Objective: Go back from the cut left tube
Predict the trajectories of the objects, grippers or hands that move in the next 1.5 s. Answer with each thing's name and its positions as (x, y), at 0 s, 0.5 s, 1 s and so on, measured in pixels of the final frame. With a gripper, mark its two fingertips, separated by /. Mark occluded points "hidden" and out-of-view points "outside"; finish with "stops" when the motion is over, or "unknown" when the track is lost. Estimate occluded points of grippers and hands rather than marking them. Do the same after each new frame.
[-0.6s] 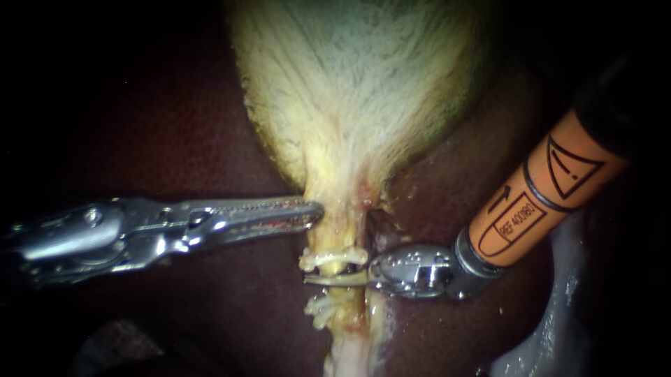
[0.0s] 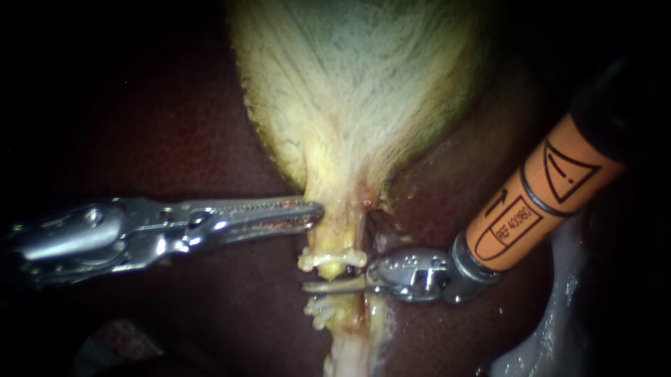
right gripper (scissors): (302, 285)/(302, 289) (308, 275)/(307, 319) (363, 276)/(371, 325) (442, 193)/(457, 251)

